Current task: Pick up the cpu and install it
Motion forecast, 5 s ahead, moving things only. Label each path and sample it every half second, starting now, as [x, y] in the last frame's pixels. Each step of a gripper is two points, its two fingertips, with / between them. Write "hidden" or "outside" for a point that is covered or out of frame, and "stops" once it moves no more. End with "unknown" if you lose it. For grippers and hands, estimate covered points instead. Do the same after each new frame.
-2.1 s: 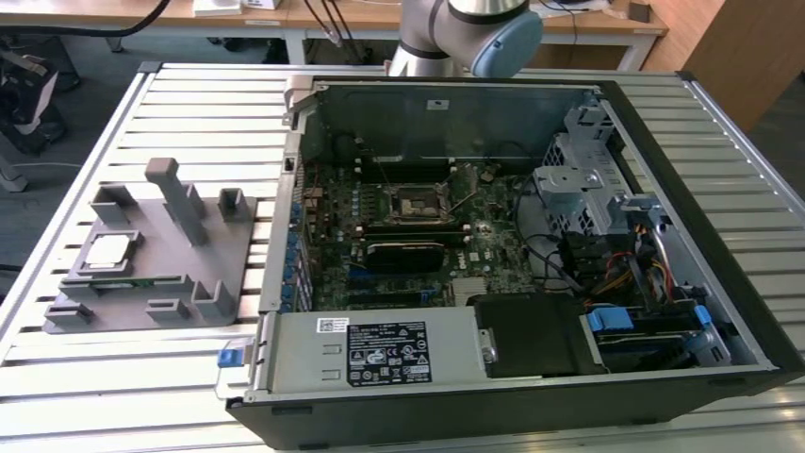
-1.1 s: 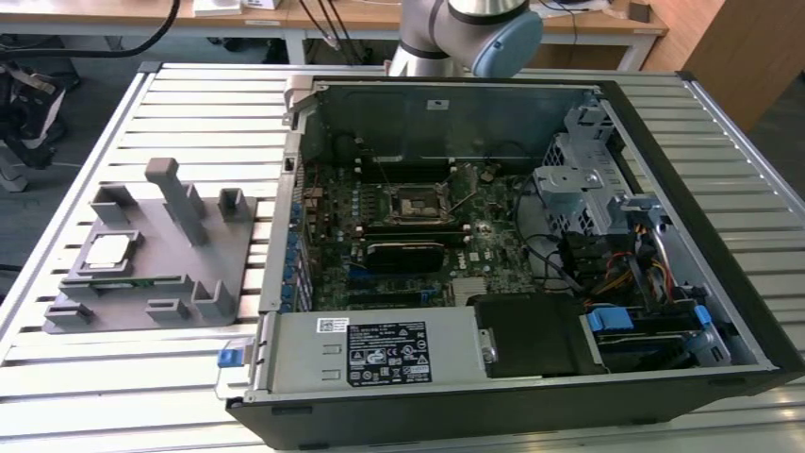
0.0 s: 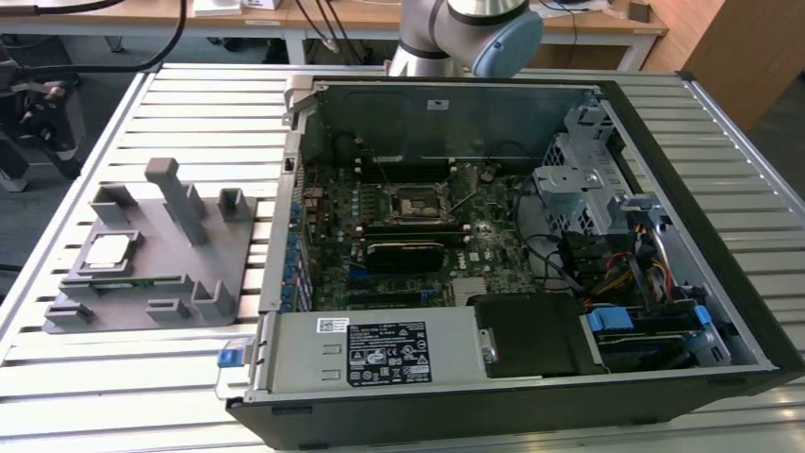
gripper: [83, 199]/[43, 200] [92, 204]/[43, 205] [96, 210]/[48, 211] [99, 213]/[52, 214] [102, 217]/[55, 218] [104, 219]/[58, 220] [107, 223]/[62, 225] [111, 228]/[66, 229] [112, 231]/[68, 232] [117, 236]/[69, 237] [124, 239]/[65, 240]

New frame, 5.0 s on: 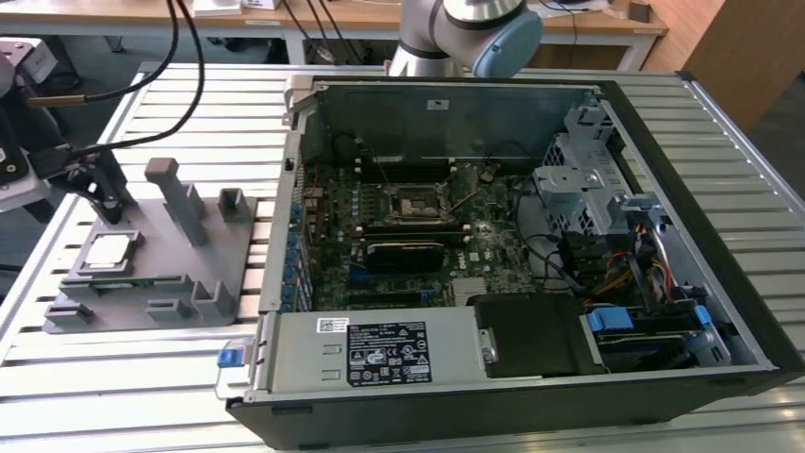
gripper: [124, 239]/[65, 240] [126, 243]/[68, 245] [128, 247]/[70, 250] [130, 252]/[73, 254] [131, 255]/[75, 257] [133, 258]/[77, 260] [135, 261]/[79, 263] [137, 263]/[83, 265] [137, 266]/[90, 267] stops

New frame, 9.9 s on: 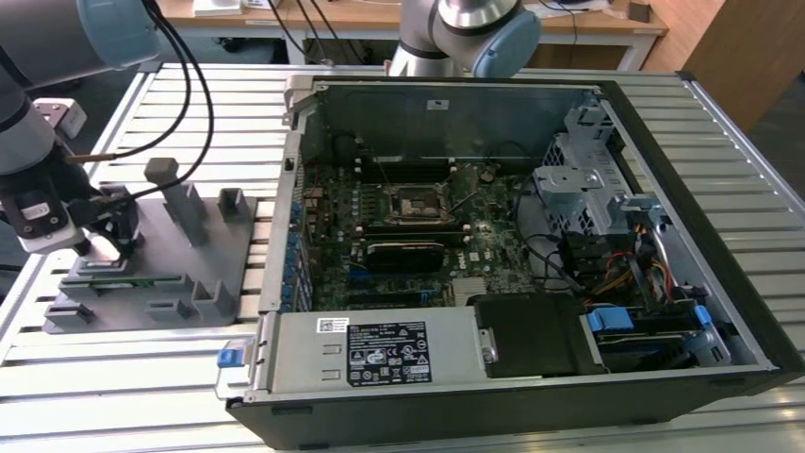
silver square CPU chip: [106, 247] [104, 245] [103, 244] [102, 243] [101, 242] [99, 240] [98, 239] [97, 238] stops
gripper: [134, 269]/[99, 270] [133, 268]/[98, 269] [132, 267]/[97, 268] [131, 266]/[96, 267] [130, 264]/[95, 265] [129, 263]/[93, 264] [128, 262]/[92, 263] [127, 261]/[91, 261] stops

